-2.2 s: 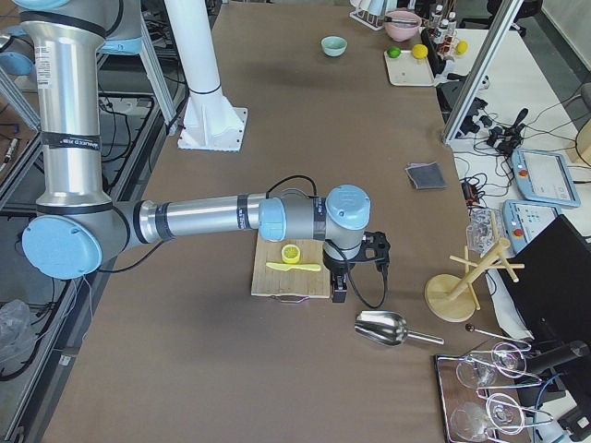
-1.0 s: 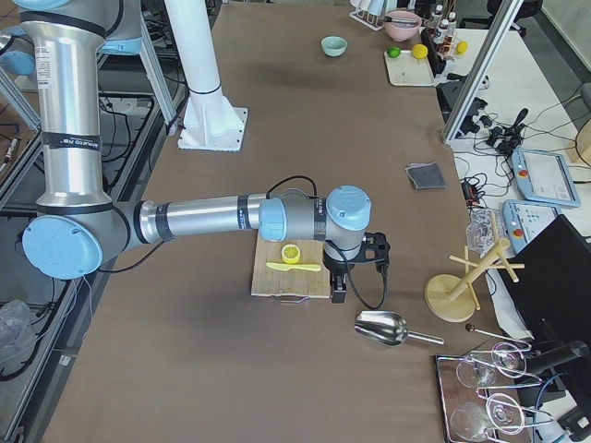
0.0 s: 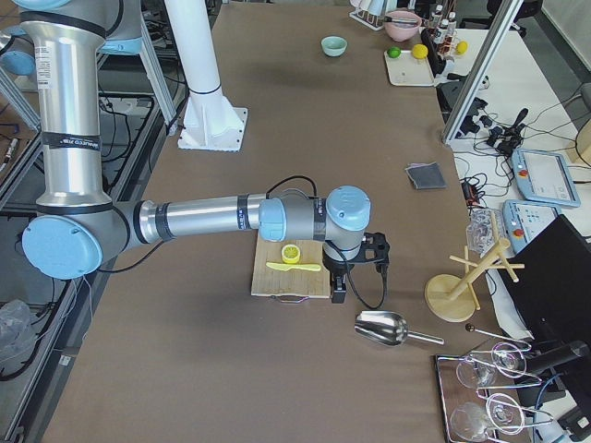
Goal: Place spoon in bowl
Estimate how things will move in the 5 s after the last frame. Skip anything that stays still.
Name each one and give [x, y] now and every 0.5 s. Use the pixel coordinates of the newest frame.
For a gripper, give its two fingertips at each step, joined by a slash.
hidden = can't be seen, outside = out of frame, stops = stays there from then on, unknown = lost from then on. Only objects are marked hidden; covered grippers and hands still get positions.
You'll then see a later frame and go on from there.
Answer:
light green bowl: [333, 46] [333, 46] [333, 46] [333, 46] [333, 46] [333, 46] [340, 47] [347, 49] [359, 61] [348, 87] [338, 111]
robot's left gripper: outside outside outside/[341, 2] [342, 15]/[341, 21] [337, 29]/[335, 35] [334, 36]/[332, 42] [333, 42]/[333, 43] [344, 45]/[344, 45] [354, 57]/[354, 57] [343, 86]/[344, 87] [333, 106]/[333, 107]
robot's right gripper: [333, 266]/[335, 298] [334, 265]/[336, 297] [337, 262]/[339, 293] [344, 254]/[350, 284] [345, 242]/[351, 271] [349, 226]/[353, 254] [348, 213]/[350, 240] [348, 211]/[349, 238] [344, 203]/[344, 229] [328, 205]/[327, 229] [318, 205]/[317, 229]

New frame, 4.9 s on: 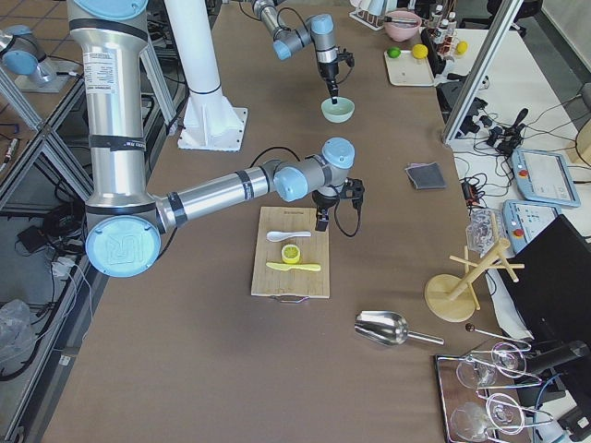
light green bowl: [338, 110] [339, 118] stops
white spoon: [286, 235] [286, 235] [286, 235] [286, 235] [286, 235] [286, 235] [286, 235] [286, 235] [286, 235] [289, 231] [295, 222]
robot's right gripper: [319, 206]/[318, 229] [314, 204]/[314, 227] [310, 208]/[310, 230] [308, 214]/[309, 236] [310, 223]/[312, 244] [308, 223]/[310, 242] [302, 225]/[305, 244] [299, 225]/[300, 240] [298, 229]/[299, 239] [298, 233]/[299, 237] [302, 221]/[303, 225]

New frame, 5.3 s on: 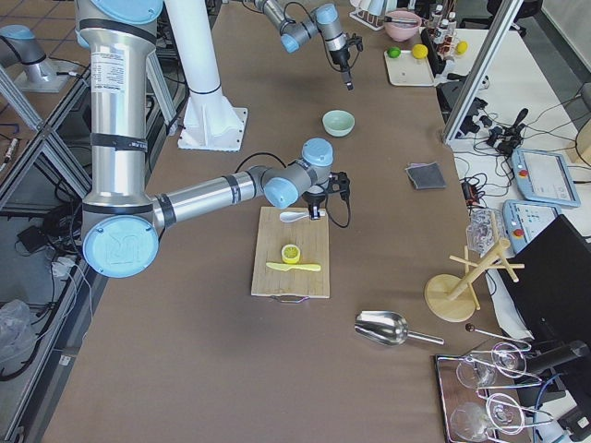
white spoon: [299, 216] [324, 192] [340, 160] [341, 146] [342, 132] [343, 118] stops
robot's left gripper: [348, 81]/[349, 90] [363, 62]/[364, 71] [367, 42]/[366, 51] [366, 22]/[363, 32] [359, 20]/[356, 30] stops
robot's right gripper: [312, 213]/[312, 217] [339, 189]/[340, 193] [353, 156]/[353, 160] [358, 131]/[358, 134] [360, 112]/[360, 116] [353, 118]/[353, 121] [352, 117]/[352, 120] [353, 114]/[353, 116] [350, 114]/[351, 117] [350, 114]/[351, 117] [354, 103]/[355, 117]

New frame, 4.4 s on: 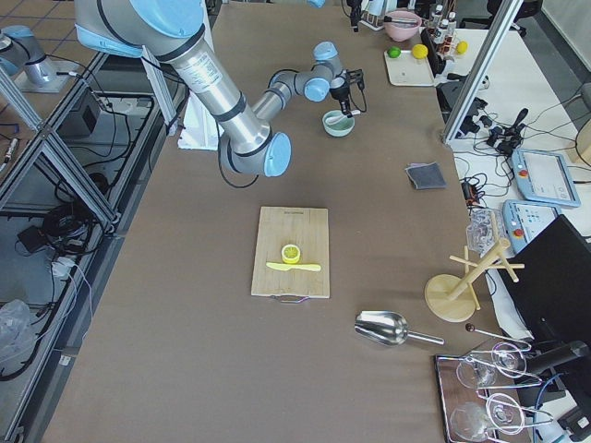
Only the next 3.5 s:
robot's left gripper: [358, 21]/[355, 32] [358, 21]/[355, 32] [358, 20]/[355, 31] [357, 11]/[353, 21] outside/[346, 7] outside stops
robot's right gripper: [350, 114]/[350, 117] [352, 105]/[354, 118] [358, 101]/[359, 117] [356, 132]/[360, 150] [353, 187]/[360, 210] [343, 242]/[349, 271] [337, 272]/[342, 304] [334, 278]/[338, 311]

